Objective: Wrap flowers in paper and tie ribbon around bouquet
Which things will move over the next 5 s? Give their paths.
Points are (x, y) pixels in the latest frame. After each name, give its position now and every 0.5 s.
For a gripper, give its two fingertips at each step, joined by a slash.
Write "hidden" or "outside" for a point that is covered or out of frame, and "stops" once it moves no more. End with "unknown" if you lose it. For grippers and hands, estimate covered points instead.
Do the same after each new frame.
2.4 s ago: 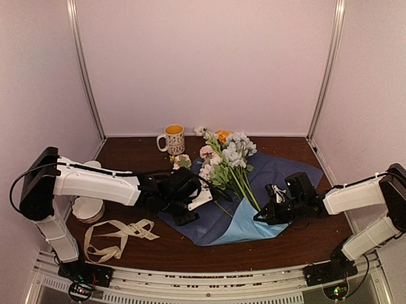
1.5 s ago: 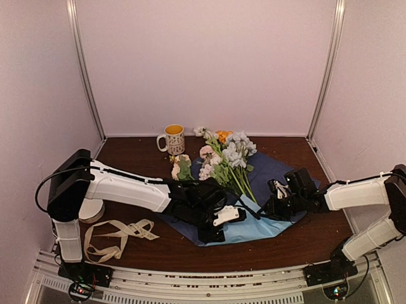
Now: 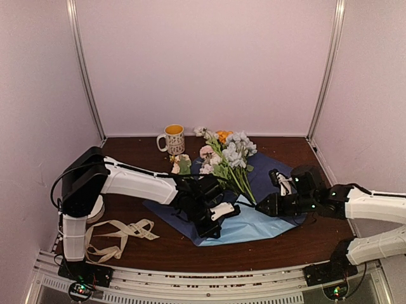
blue wrapping paper: (235, 199) (235, 199) (235, 199) (235, 199) (235, 199) (235, 199) (237, 199) (245, 197) (249, 196) (251, 195) (252, 194)
robot's left gripper: (218, 237)/(218, 238) (213, 229)/(218, 238) (193, 219)/(200, 229) (146, 199)/(163, 204) (144, 198)/(161, 199) (160, 198)/(169, 198) (175, 198)/(175, 198) (198, 169)/(198, 169) (208, 169)/(208, 169) stops
robot's right gripper: (256, 208)/(260, 208) (249, 224)/(251, 224) (248, 226)/(250, 226) (243, 227)/(245, 227) (243, 227)/(245, 227) (243, 227)/(245, 227) (243, 227)/(245, 227) (239, 226)/(241, 226) (239, 227)/(242, 227) (239, 225)/(244, 224) (239, 225)/(246, 221)

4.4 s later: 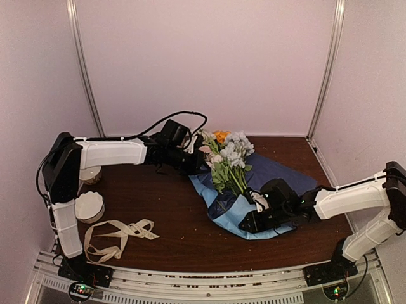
robot's left gripper: (210, 171)/(210, 171) (210, 171)/(210, 171) (209, 171)/(209, 171) (209, 171)/(209, 171) (198, 172)/(208, 171) (181, 141)/(197, 144) (170, 141)/(185, 149) (176, 142)/(187, 158) (197, 143)/(204, 158) (208, 151)/(208, 151) (203, 149)/(203, 149)
robot's right gripper: (239, 227)/(243, 226) (240, 223)/(245, 221) (229, 232)/(241, 224) (223, 228)/(230, 223) (229, 231)/(230, 230) (233, 230)/(233, 230) (237, 226)/(238, 226) (241, 225)/(242, 225) (242, 226)/(243, 226) (244, 227)/(244, 227) (231, 232)/(232, 232)

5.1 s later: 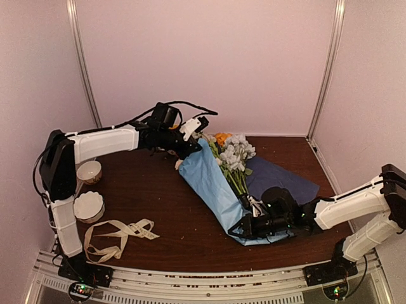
blue wrapping paper: (245, 193) (243, 201) (243, 204) (242, 203) (242, 203) (244, 204) (247, 206) (250, 207) stops
robot's left gripper: (201, 149)/(201, 149) (191, 150)/(191, 150) (203, 158)/(203, 158) (195, 144)/(202, 151) (182, 139)/(191, 147) (229, 189)/(236, 197) (236, 194)/(243, 201) stops
robot's right gripper: (229, 233)/(229, 233) (223, 242)/(223, 242) (234, 238)/(234, 238) (238, 241)/(238, 241) (239, 242)/(239, 242) (240, 242)/(240, 242) (245, 234)/(249, 236) (288, 204)/(301, 214) (297, 209)/(306, 221) (297, 202)/(302, 212) (292, 206)/(296, 214)

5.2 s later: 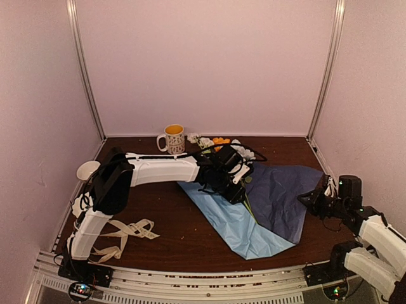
blue wrapping paper: (251, 205) (244, 205) (233, 206) (227, 206) (225, 204) (223, 199) (221, 198) (220, 199) (221, 199) (221, 199) (216, 199)
bunch of artificial flowers: (222, 172) (222, 171) (220, 171) (218, 170) (217, 170) (217, 170) (217, 170) (216, 170) stops
robot's left gripper: (236, 195)/(243, 201) (236, 195)/(243, 200) (234, 195)/(241, 200) (224, 185)/(234, 189) (194, 173)/(204, 178) (196, 185)/(206, 189) (196, 185)/(207, 190) (174, 152)/(188, 157) (189, 178)/(203, 188) (197, 184)/(197, 184) (184, 190)/(184, 190)
robot's right gripper: (298, 198)/(299, 200) (282, 199)/(282, 200) (245, 213)/(245, 213) (236, 225)/(236, 226) (235, 225)/(235, 225) (221, 201)/(221, 201) (211, 218)/(211, 218) (211, 219)/(212, 219) (211, 220)/(211, 220) (211, 220)/(212, 220) (209, 240)/(215, 237)

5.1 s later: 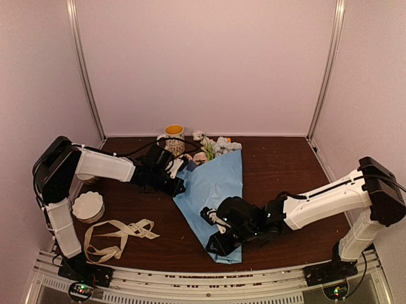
robot's left gripper: (183, 190)/(183, 190) (182, 192)/(182, 192) (182, 192)/(182, 192) (182, 192)/(182, 192) (182, 192)/(182, 192) (182, 192)/(182, 192) (170, 183)/(181, 188) (146, 184)/(155, 188) (127, 218)/(135, 219) (131, 222)/(143, 223) (131, 225)/(136, 226)
robot's right gripper: (207, 249)/(213, 245) (207, 262)/(213, 255) (204, 261)/(211, 255) (227, 218)/(246, 217) (224, 209)/(240, 215) (214, 209)/(224, 214) (219, 213)/(220, 214) (221, 214)/(222, 215) stops

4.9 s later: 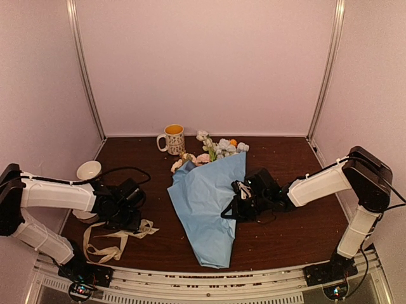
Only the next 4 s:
cream printed ribbon: (118, 238) (118, 224) (118, 211) (113, 175) (146, 224) (155, 236) (167, 240) (172, 248) (173, 248)
robot's left gripper: (130, 225)/(137, 226) (131, 217)/(131, 217) (116, 161)/(116, 161) (94, 91)/(94, 91) (190, 215)/(190, 215) (212, 265)/(212, 265) (263, 252)/(262, 253) (244, 209)/(246, 238) (159, 200)/(177, 202)
robot's right gripper: (222, 216)/(224, 217) (222, 216)/(224, 217) (222, 216)/(224, 217) (222, 216)/(224, 217) (219, 212)/(220, 213) (216, 207)/(218, 208) stops

